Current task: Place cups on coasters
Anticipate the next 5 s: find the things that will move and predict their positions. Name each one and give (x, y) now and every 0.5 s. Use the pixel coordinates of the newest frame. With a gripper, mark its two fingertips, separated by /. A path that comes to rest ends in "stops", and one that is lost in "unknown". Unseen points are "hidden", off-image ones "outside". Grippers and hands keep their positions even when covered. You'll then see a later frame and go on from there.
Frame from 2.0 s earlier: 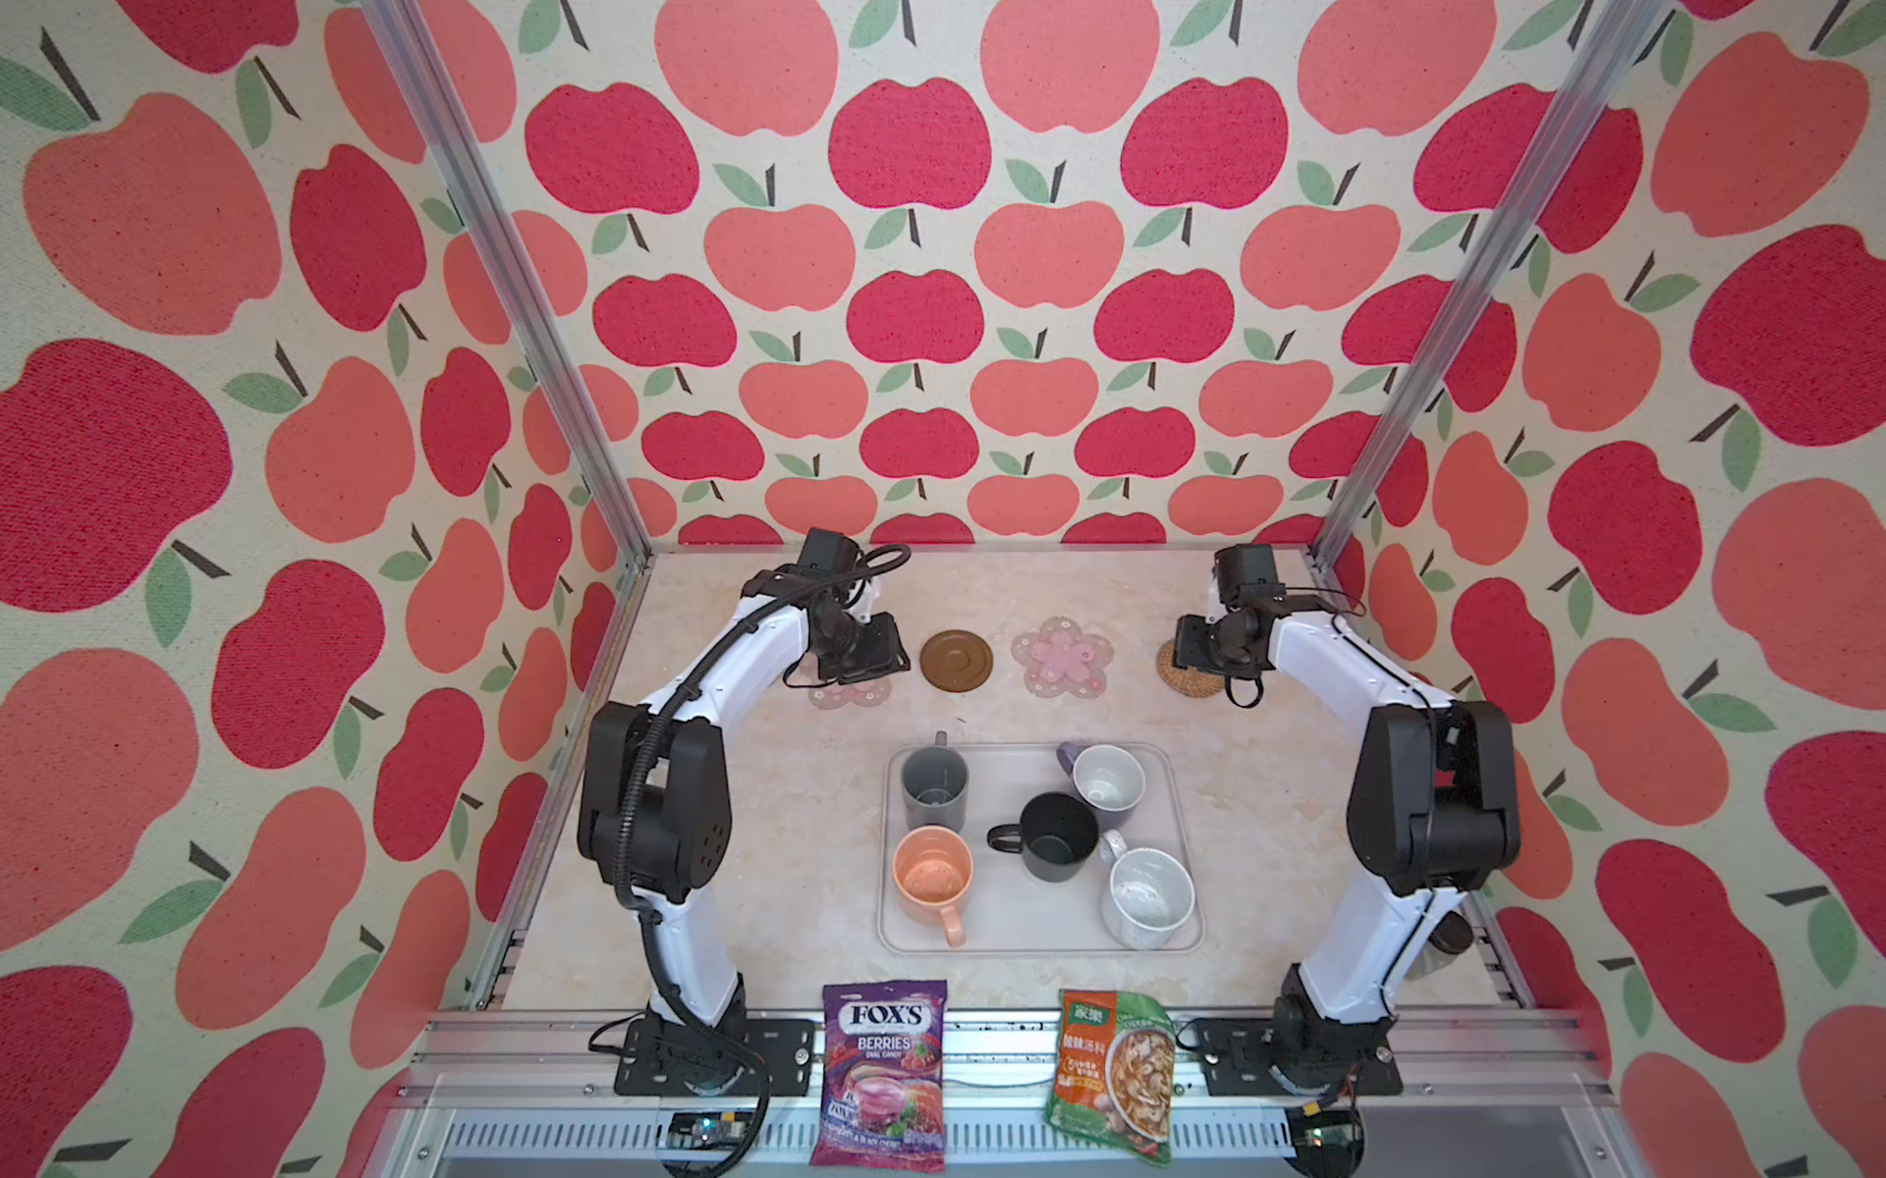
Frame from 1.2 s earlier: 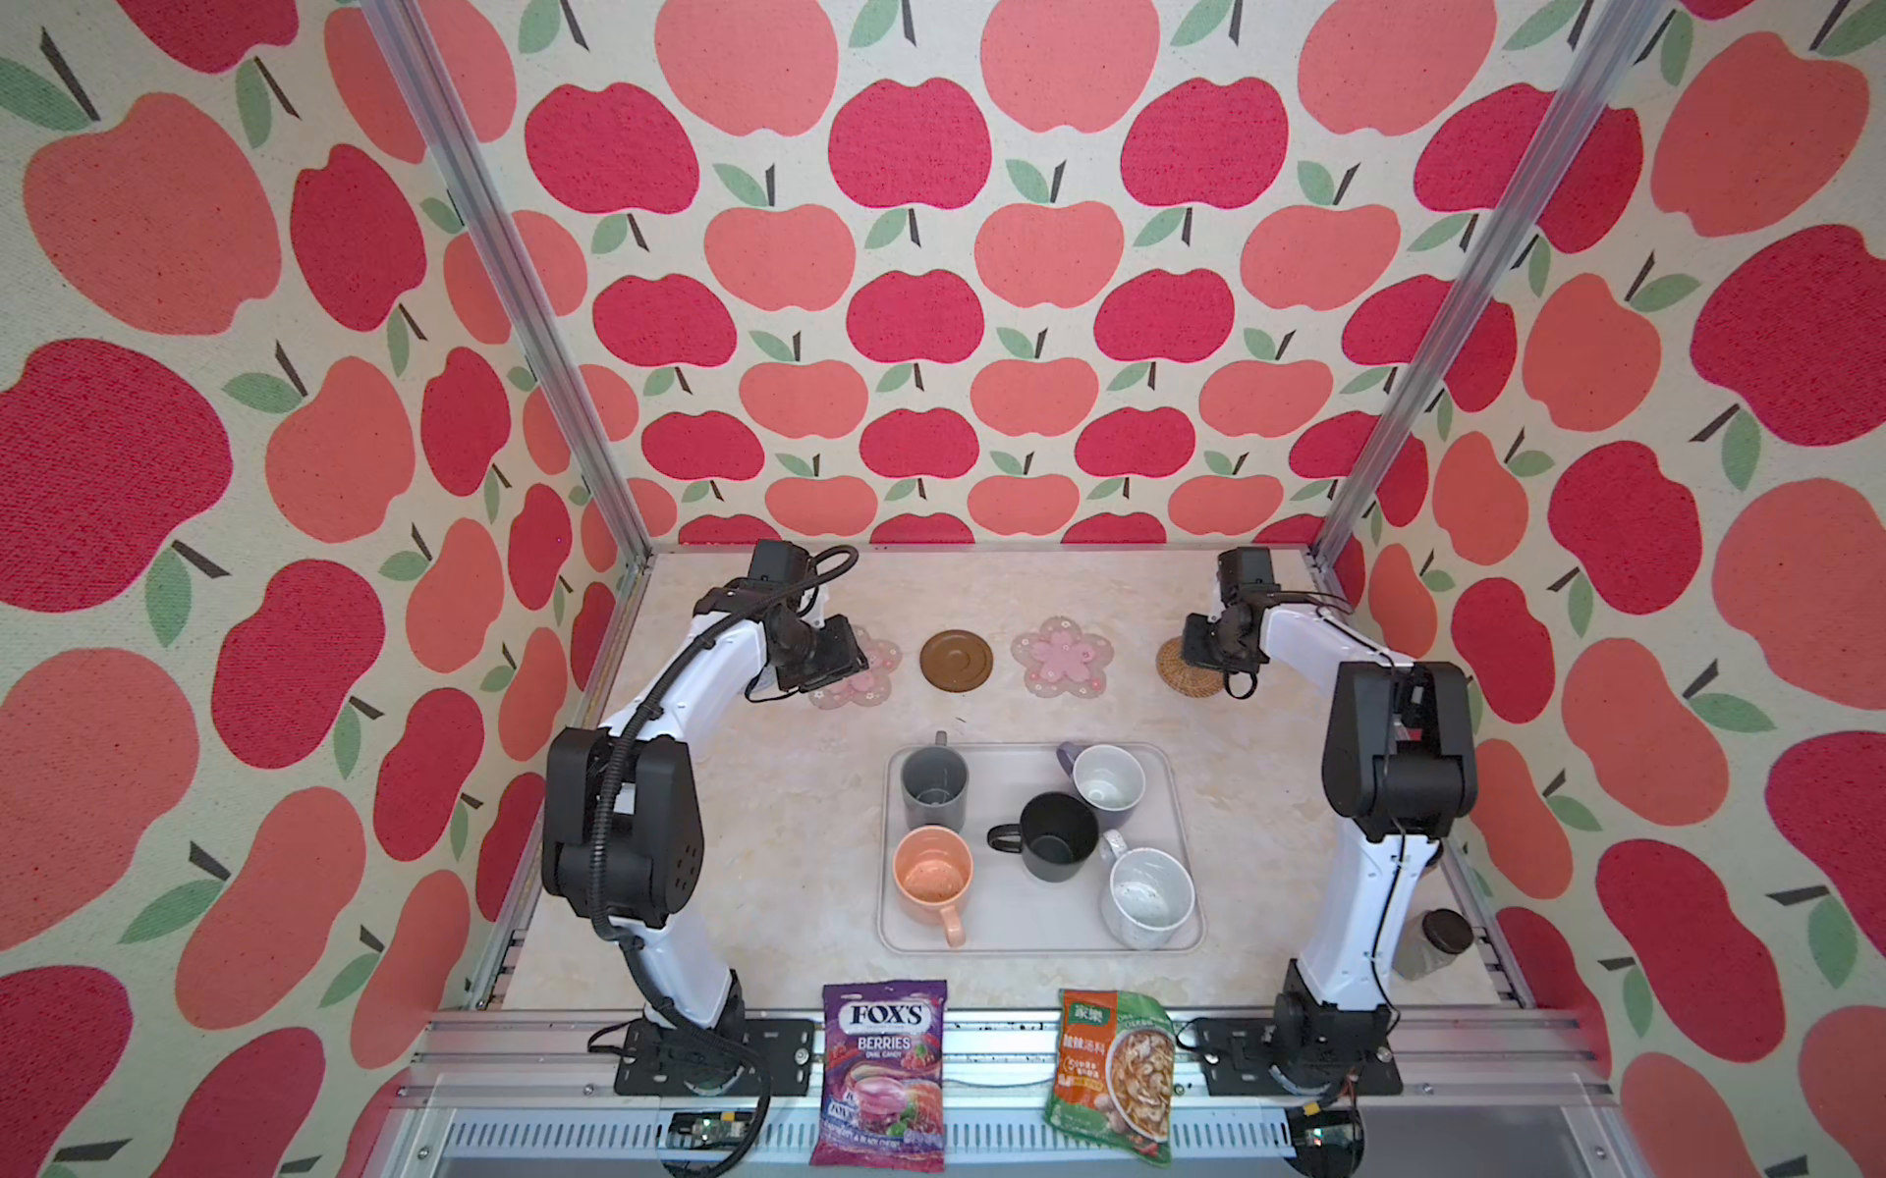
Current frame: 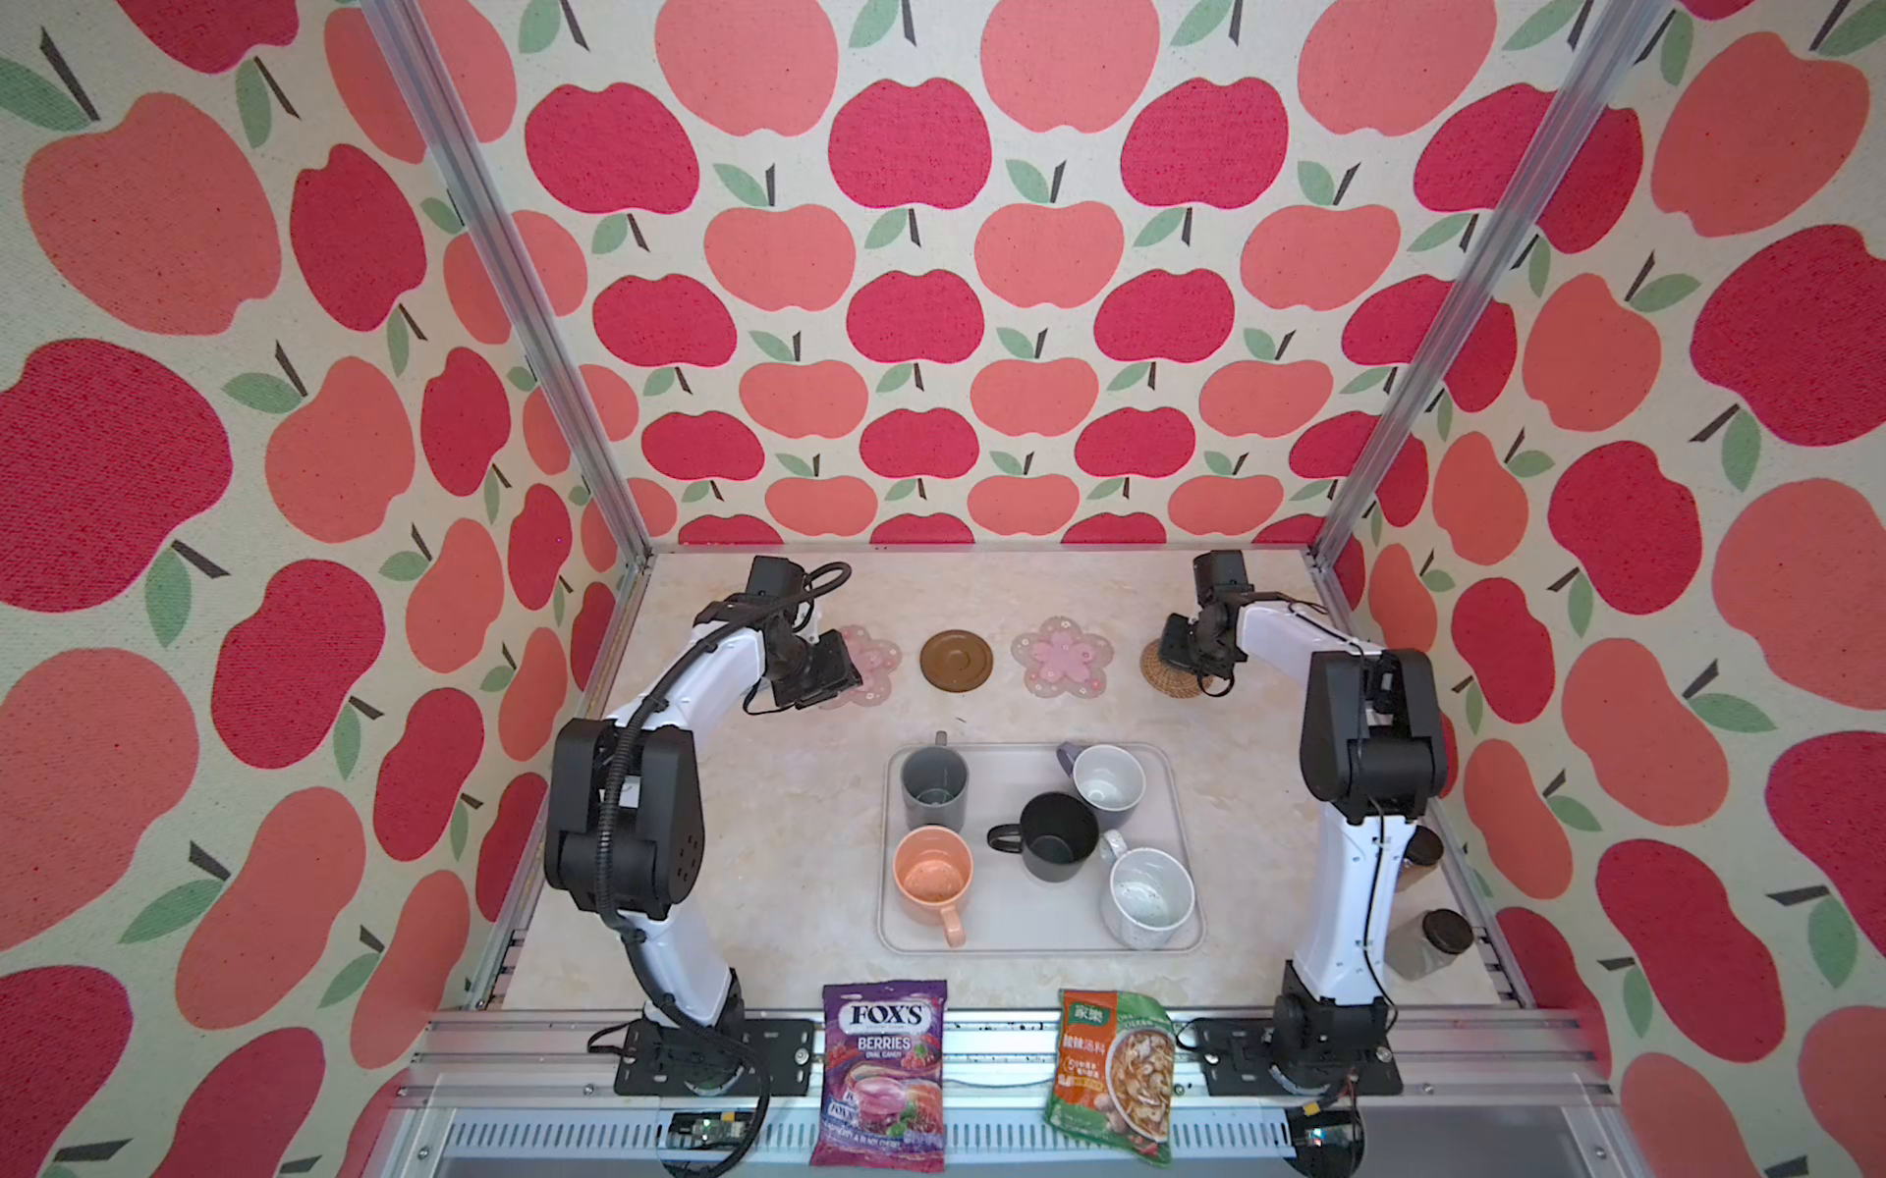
robot's left gripper: (837, 692)/(860, 681) (830, 695)/(853, 684) (829, 693)/(852, 682) (818, 684)/(842, 673) (807, 707)/(834, 697) (822, 740)/(853, 735) (783, 737)/(812, 725) (777, 689)/(804, 676) (780, 716)/(807, 702) stops
robot's right gripper: (1170, 659)/(1177, 661) (1156, 656)/(1171, 662) (1152, 638)/(1177, 648) (1172, 630)/(1202, 640) (1175, 652)/(1212, 658) (1155, 721)/(1196, 722) (1171, 717)/(1217, 715) (1153, 698)/(1199, 695) (1086, 695)/(1127, 683) (1054, 738)/(1090, 718) (1049, 756)/(1082, 734)

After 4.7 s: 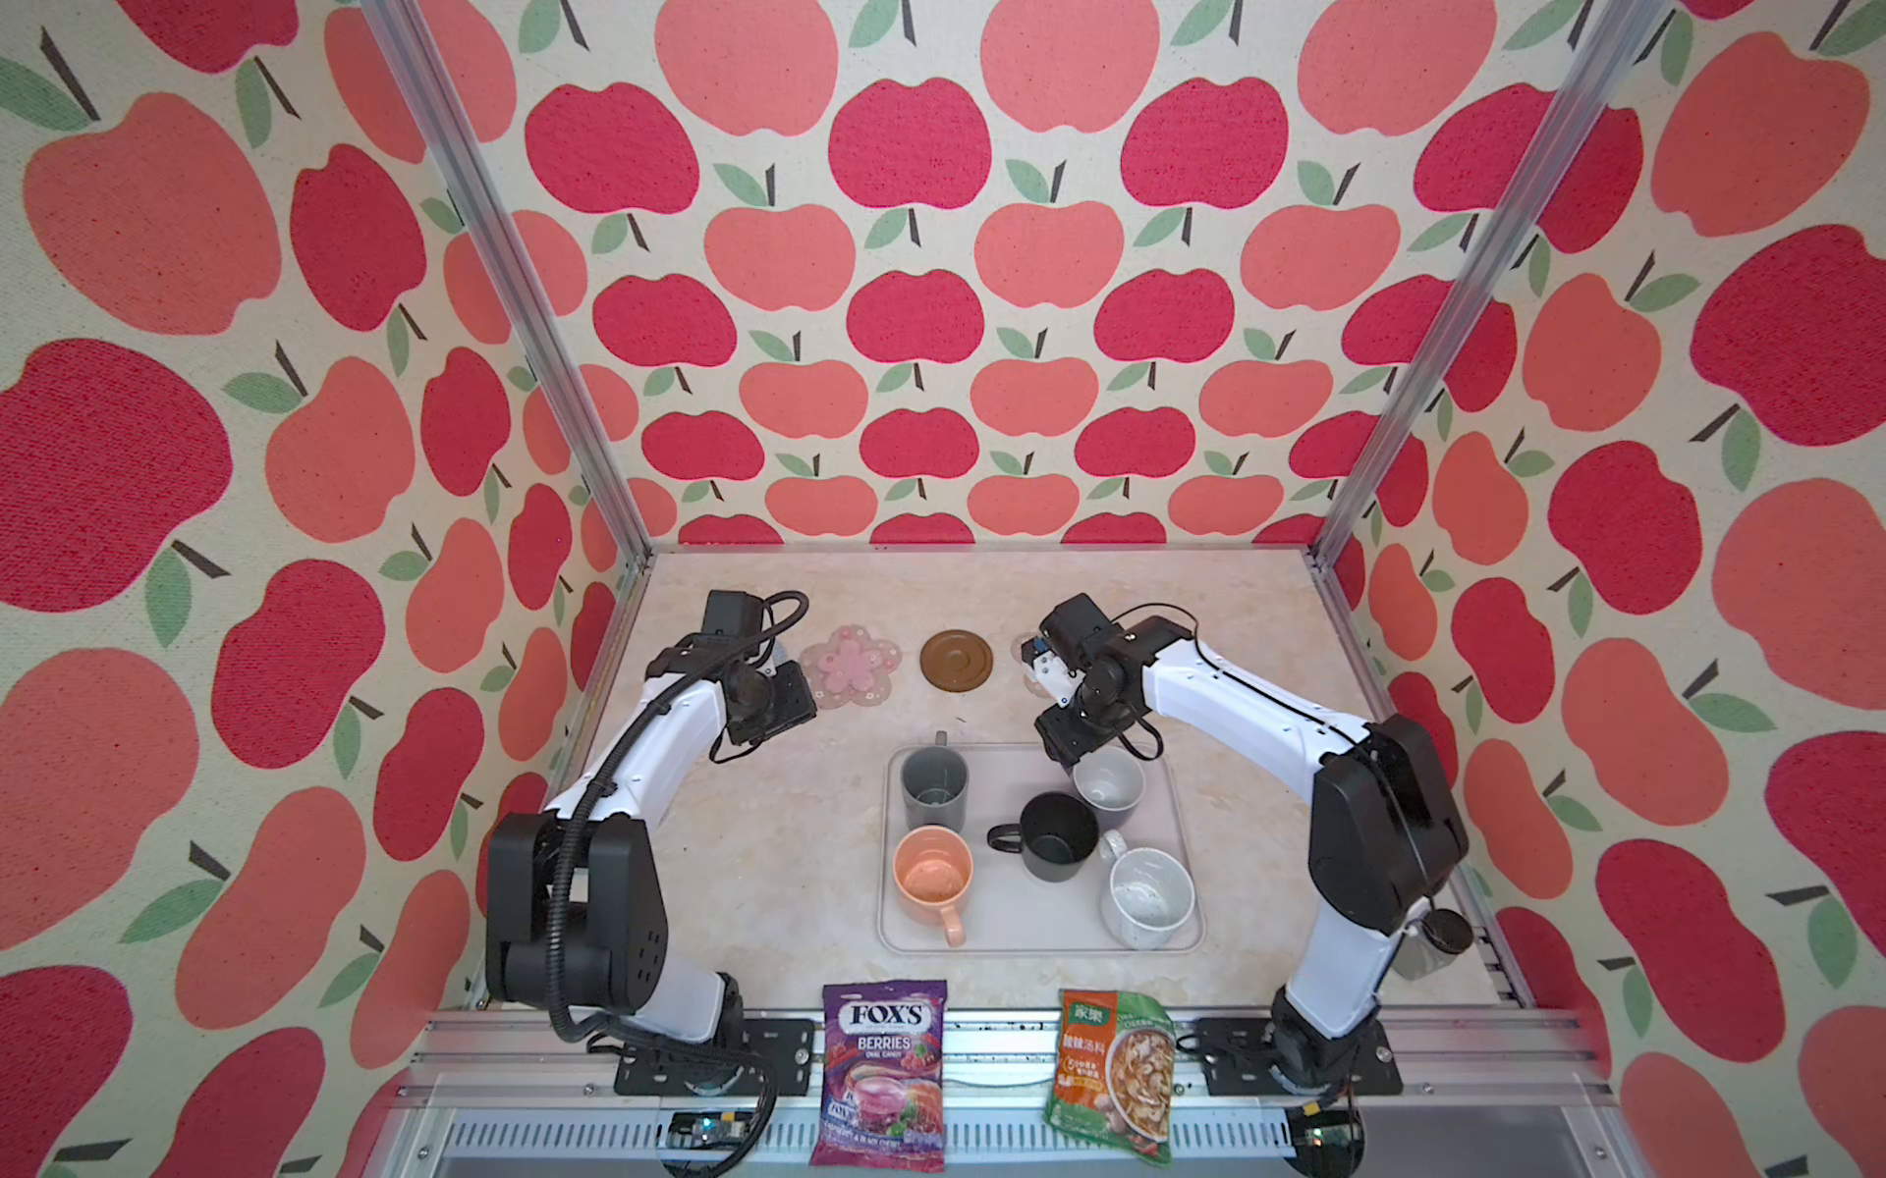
purple mug with white interior: (1105, 783) (1105, 783) (1113, 784) (1132, 788) (1149, 798) (1156, 812) (1147, 818) stops
robot's left gripper: (787, 720)/(815, 707) (789, 719)/(817, 706) (794, 720)/(822, 708) (801, 722)/(829, 710) (814, 725)/(843, 714) (827, 719)/(857, 710) (833, 716)/(863, 708) (838, 713)/(868, 707) (843, 711)/(874, 706) (857, 707)/(888, 703) (864, 709)/(895, 706)
robot's right gripper: (1050, 755)/(1084, 733) (1055, 762)/(1087, 739) (1078, 746)/(1113, 727) (1108, 746)/(1146, 731) (1146, 752)/(1189, 743) (1172, 776)/(1218, 773) (1179, 798)/(1227, 800) (1178, 832)/(1226, 836) (1176, 814)/(1226, 810) (1170, 836)/(1219, 831) (1156, 843)/(1204, 837)

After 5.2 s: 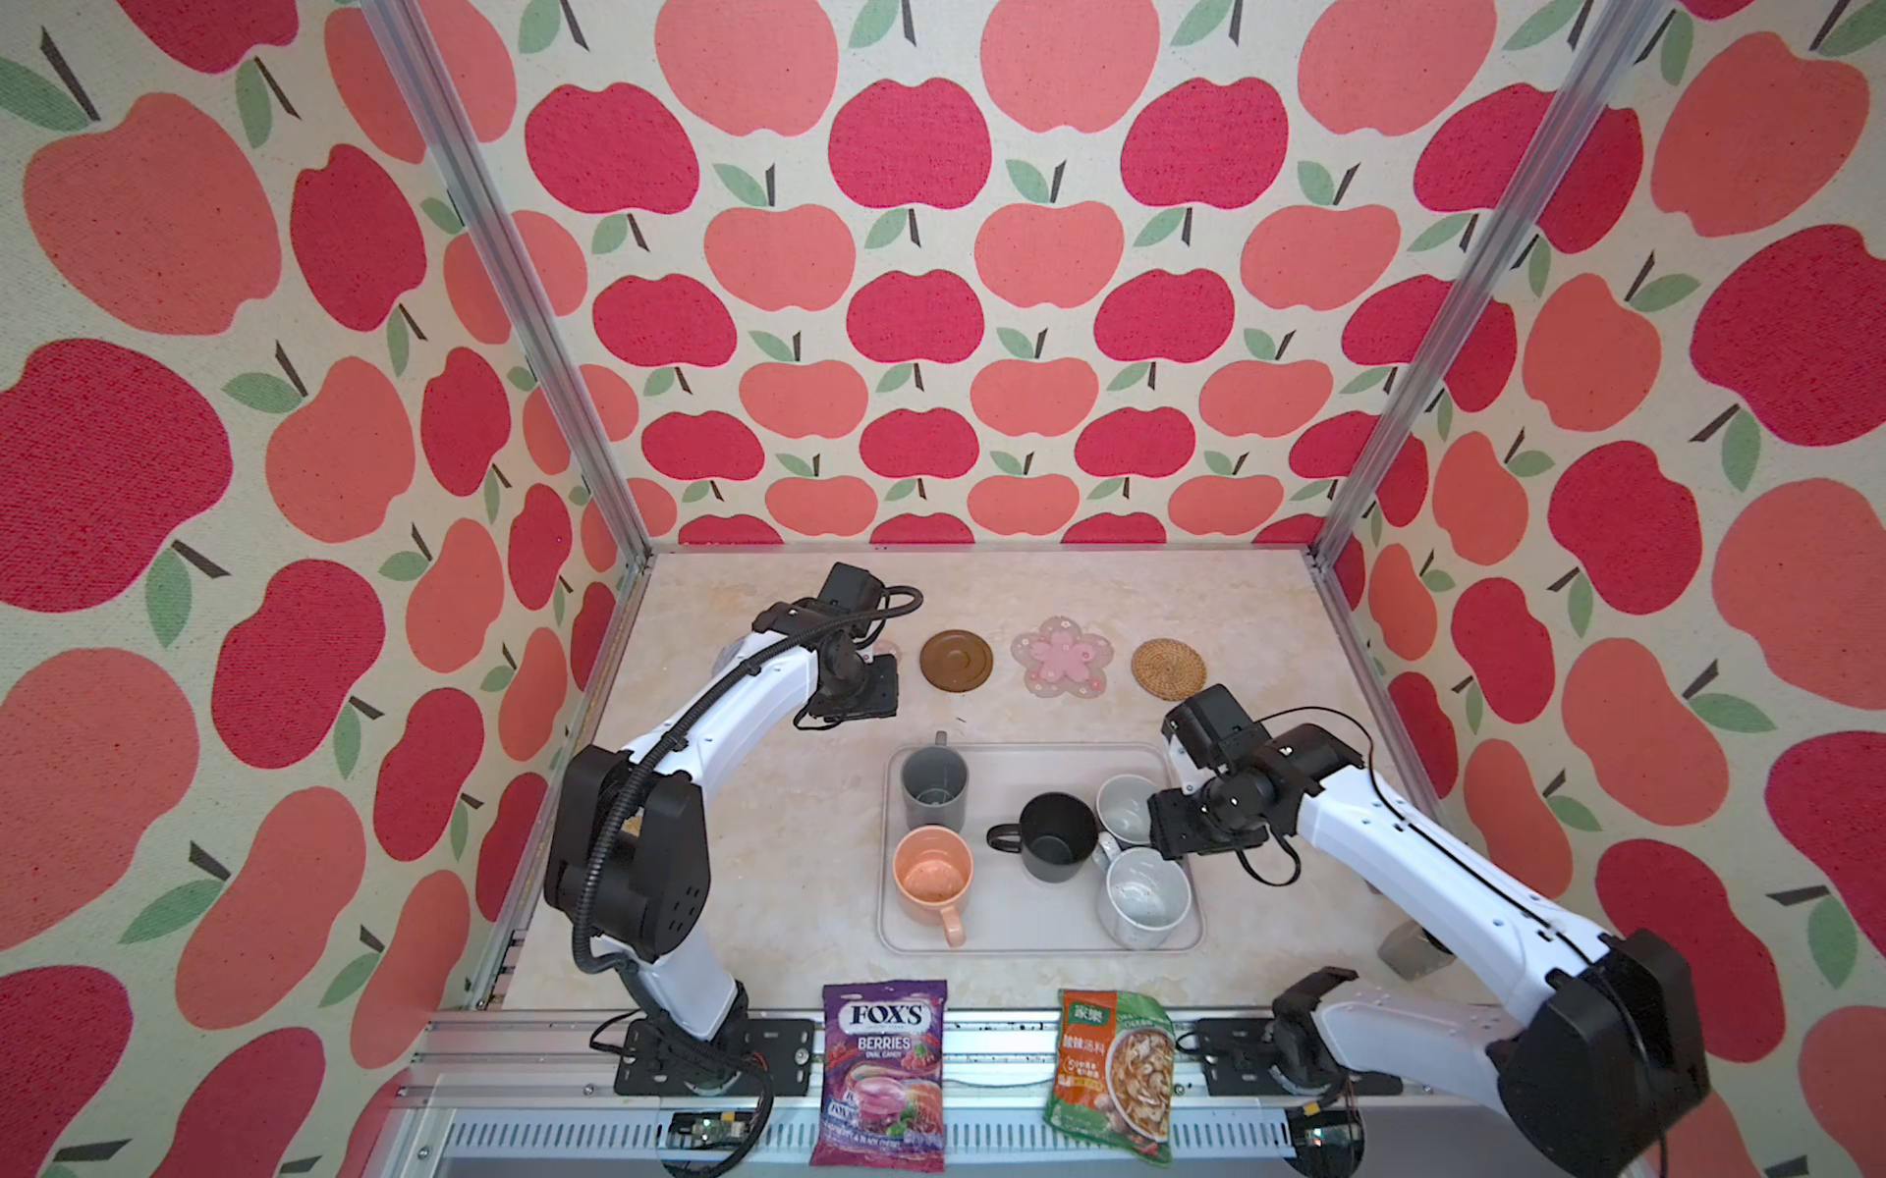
purple mug with white interior: (1132, 813) (1132, 813) (1132, 813) (1122, 803) (1112, 793) (1112, 784) (1118, 776) (1122, 770) (1121, 758) (1099, 719) (1076, 681)
robot's left gripper: (863, 710)/(894, 706) (866, 712)/(896, 709) (869, 713)/(901, 711) (870, 714)/(901, 711) (869, 720)/(900, 717) (867, 727)/(898, 725) (864, 736)/(895, 734) (857, 742)/(888, 739) (847, 751)/(878, 747) (850, 743)/(881, 741) (835, 761)/(867, 759)
robot's right gripper: (1152, 842)/(1200, 836) (1161, 845)/(1210, 844) (1171, 852)/(1220, 854) (1144, 838)/(1188, 837) (1128, 834)/(1164, 831) (1130, 833)/(1145, 831) (1133, 833)/(1143, 832) (1144, 827)/(1154, 825) (1143, 806)/(1154, 804) (1131, 769)/(1142, 766) (1093, 723)/(1103, 720)

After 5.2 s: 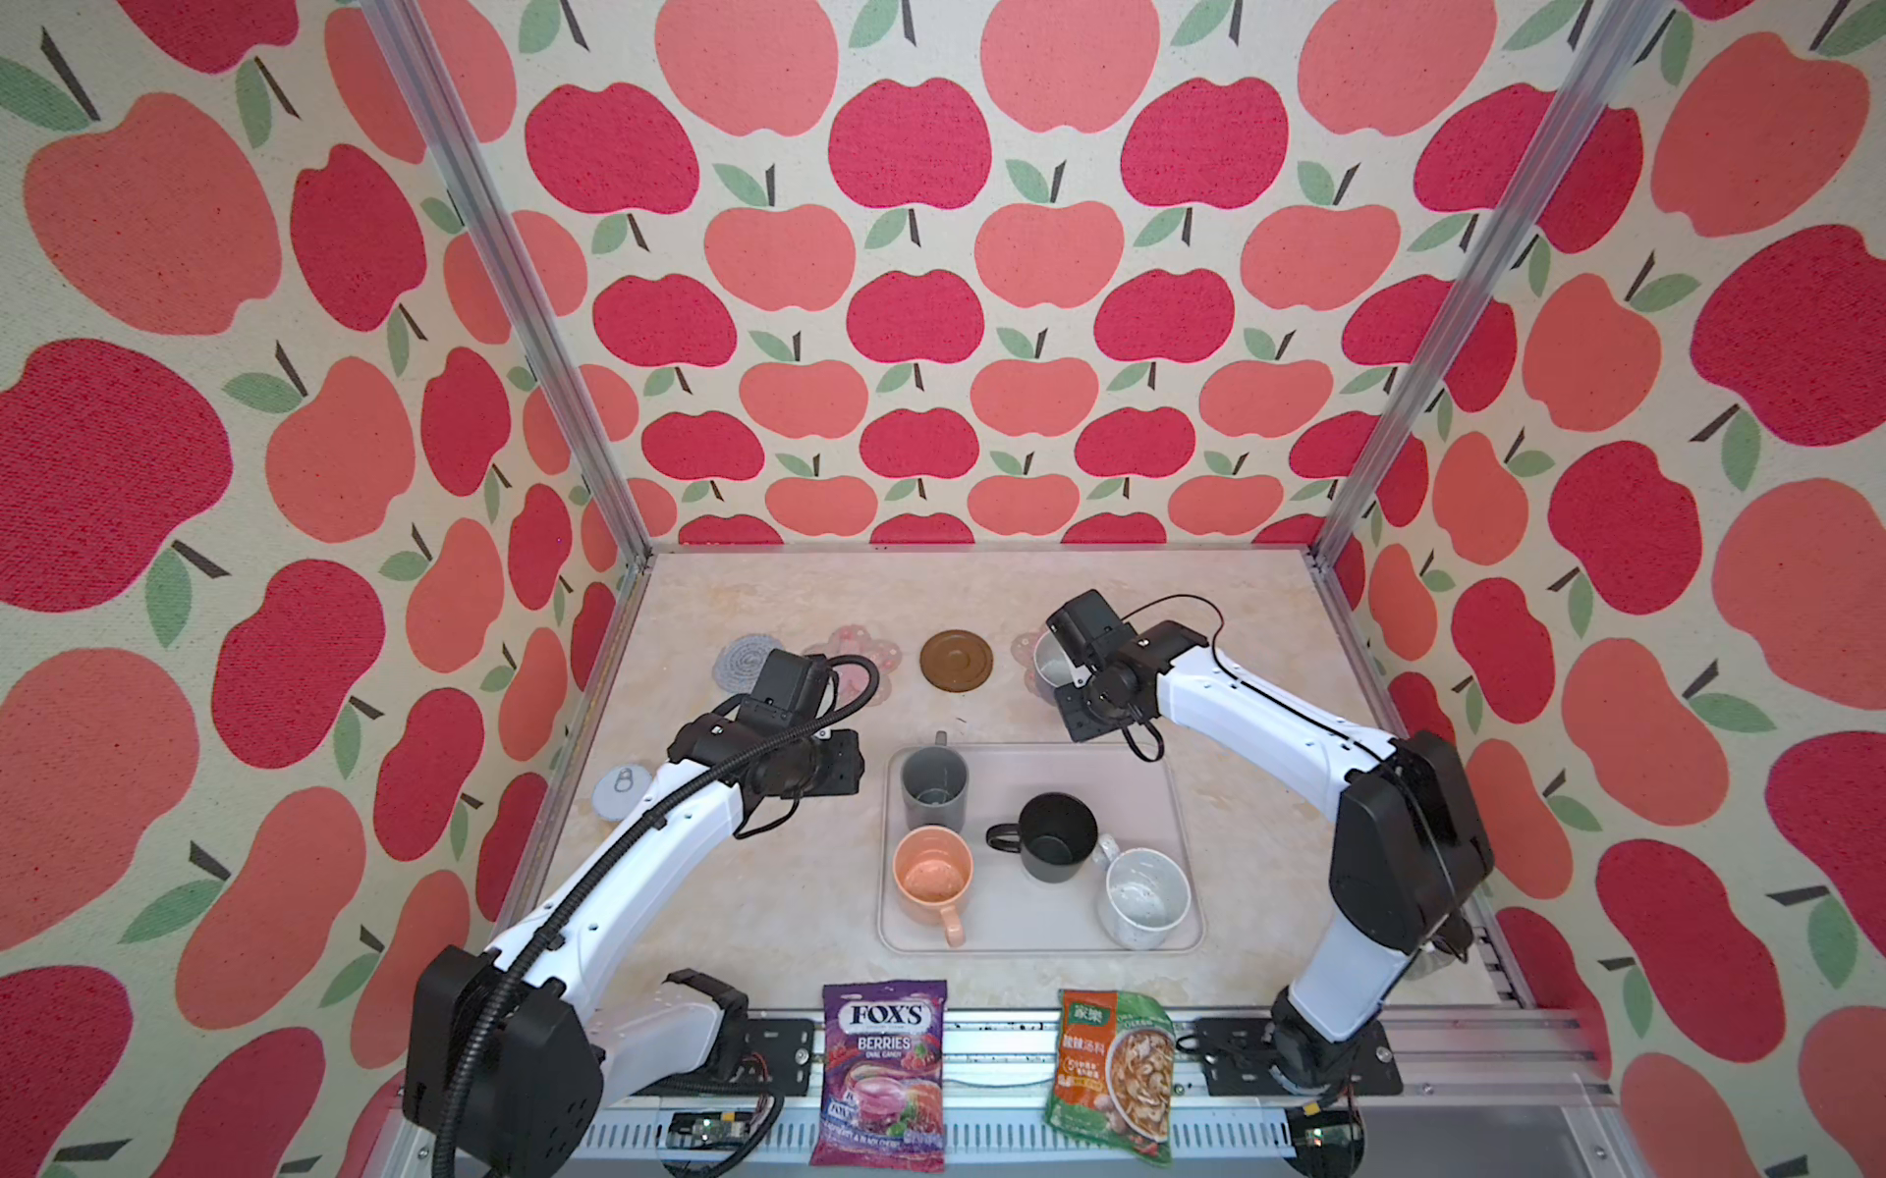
robot's right gripper: (1084, 715)/(1094, 712) (1073, 700)/(1083, 696) (1090, 687)/(1100, 684) (1090, 683)/(1100, 681) (1084, 673)/(1093, 672) (1084, 676)/(1094, 675) stops

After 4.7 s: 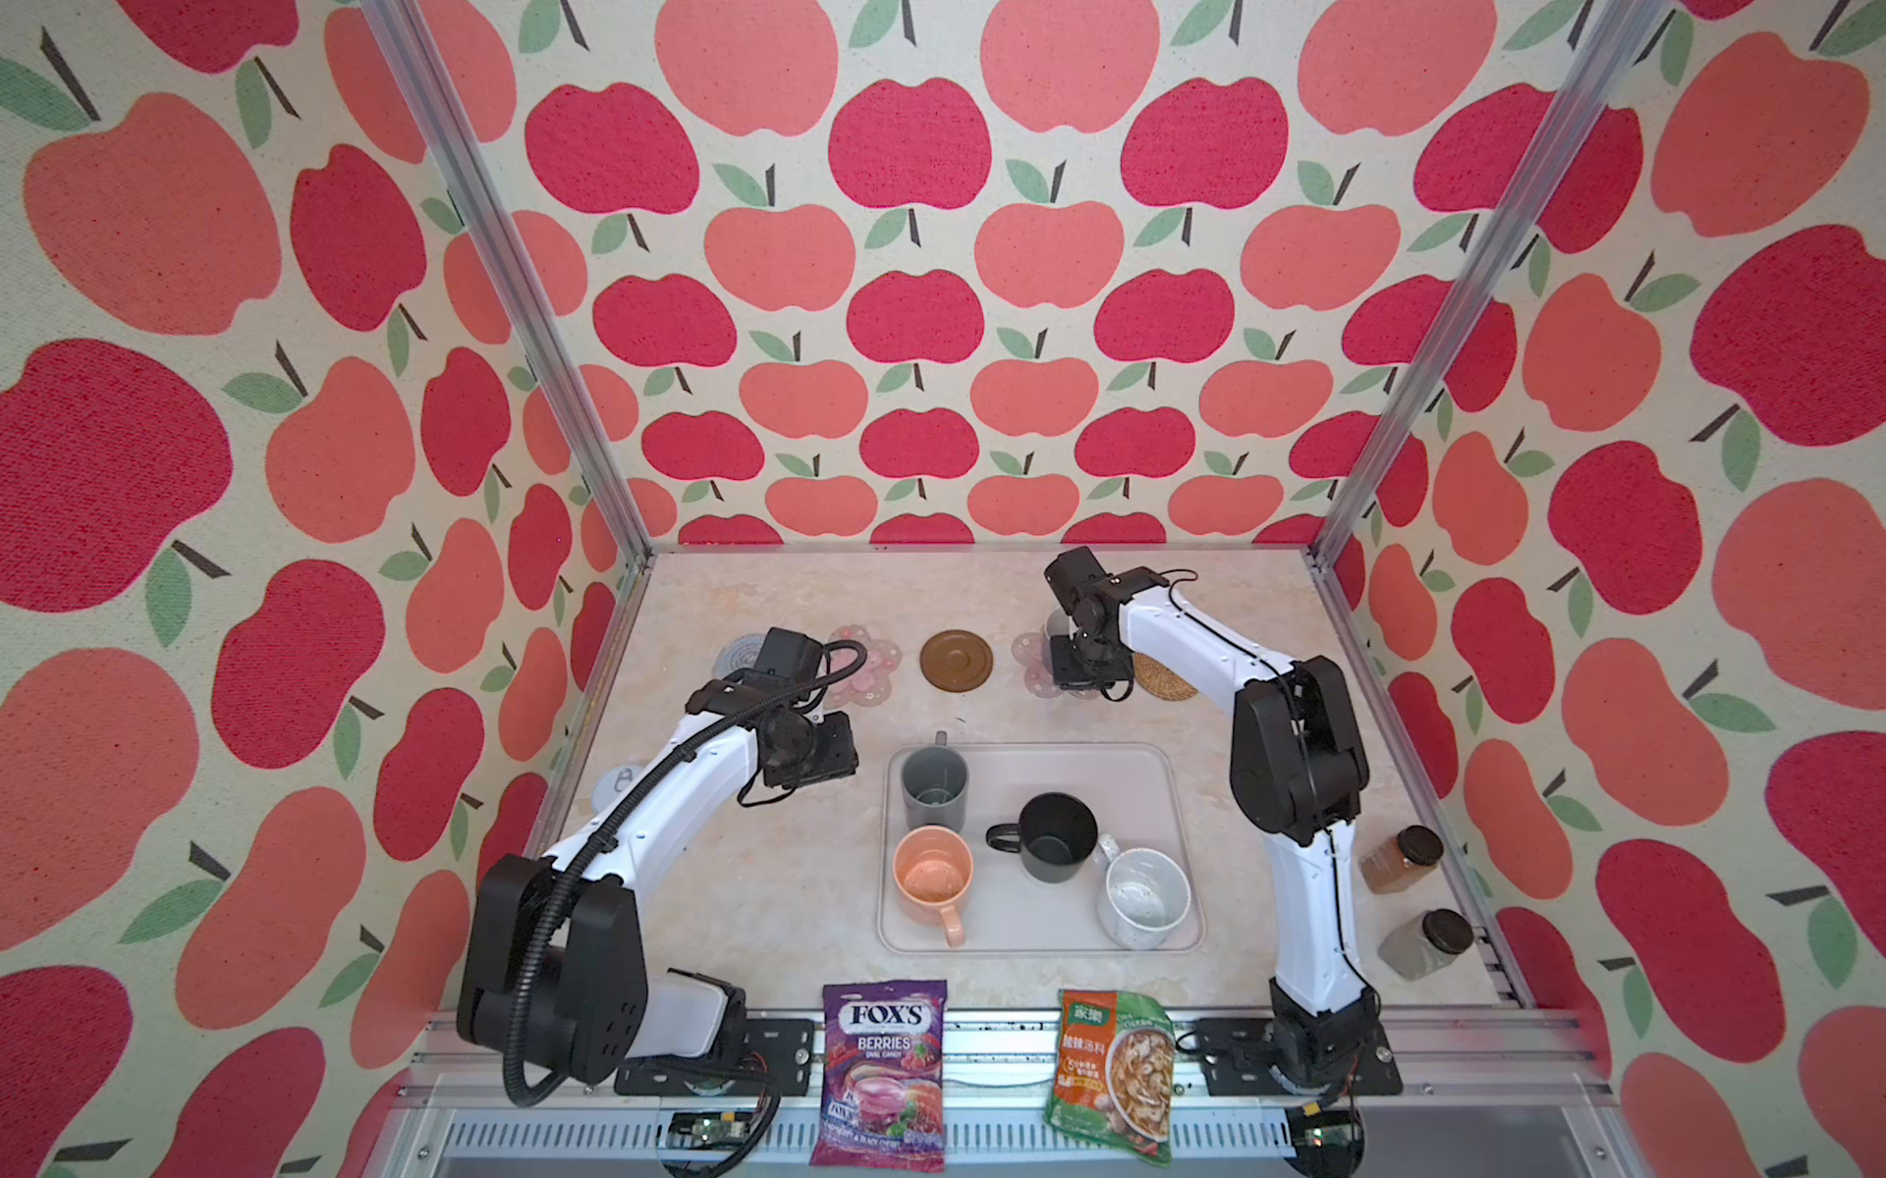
robot's left gripper: (826, 769)/(857, 761) (827, 772)/(859, 765) (829, 773)/(860, 765) (831, 774)/(862, 766) (836, 775)/(868, 768) (832, 768)/(864, 761) (827, 757)/(860, 751) (873, 732)/(905, 727) (882, 744)/(910, 740) (872, 766)/(894, 762) (865, 779)/(887, 776)
robot's right gripper: (1075, 684)/(1084, 683) (1074, 690)/(1088, 689) (1074, 697)/(1092, 696) (1077, 693)/(1096, 693) (1083, 694)/(1106, 694) (1109, 692)/(1139, 691) (1127, 718)/(1159, 716) (1127, 720)/(1159, 717) (1123, 709)/(1155, 706) (1108, 711)/(1141, 707) (1107, 713)/(1139, 710)

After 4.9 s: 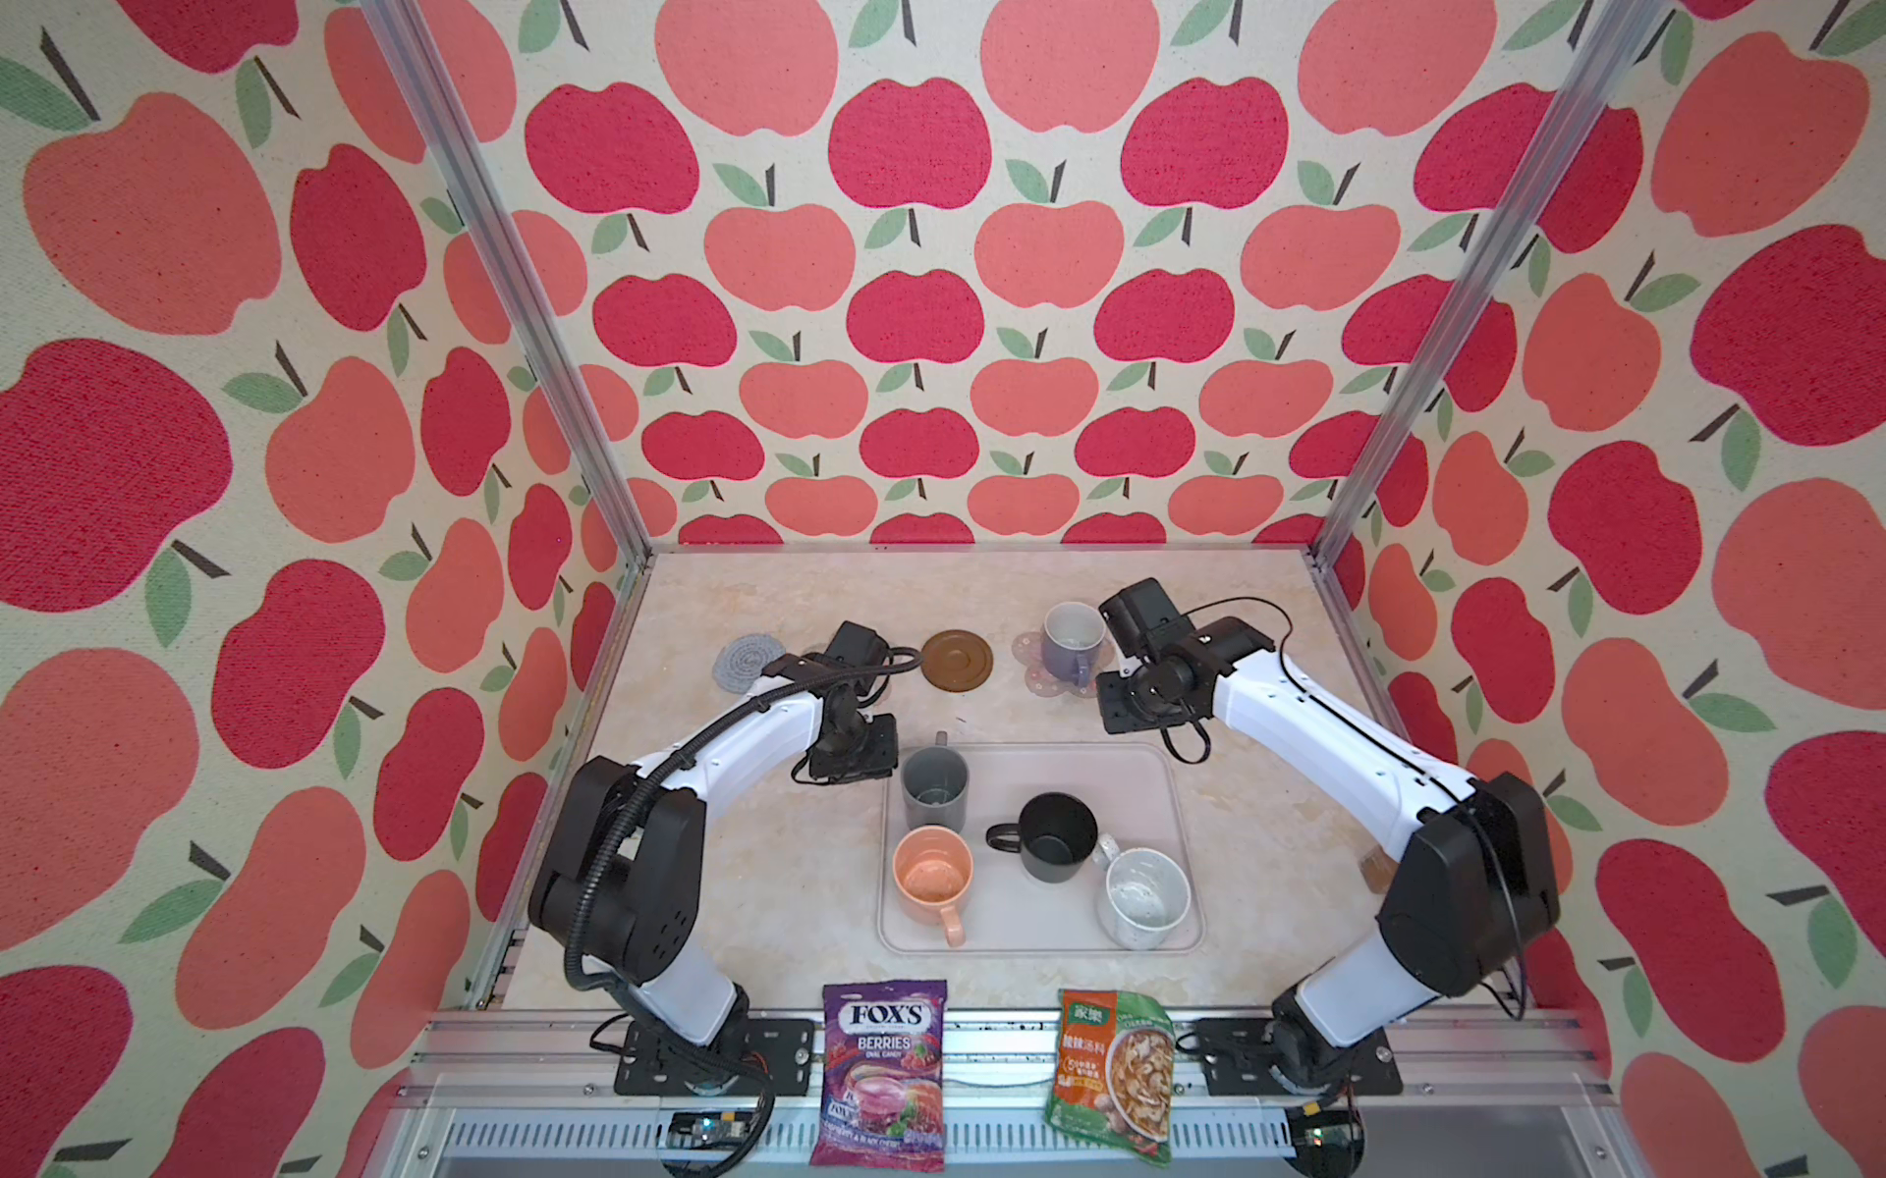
robot's left gripper: (866, 775)/(889, 772) (855, 781)/(882, 777) (825, 825)/(859, 823) (879, 897)/(915, 901) (932, 941)/(971, 944) (945, 930)/(981, 928) (938, 934)/(960, 934) (909, 929)/(932, 931) stops
robot's right gripper: (1107, 713)/(1139, 710) (1103, 715)/(1136, 711) (1103, 716)/(1135, 711) (1104, 715)/(1137, 711) (1102, 704)/(1135, 700) (1103, 693)/(1136, 690) (1096, 661)/(1131, 659) (1098, 627)/(1136, 627) (1091, 624)/(1128, 625) (1095, 639)/(1132, 641) (1095, 638)/(1133, 641)

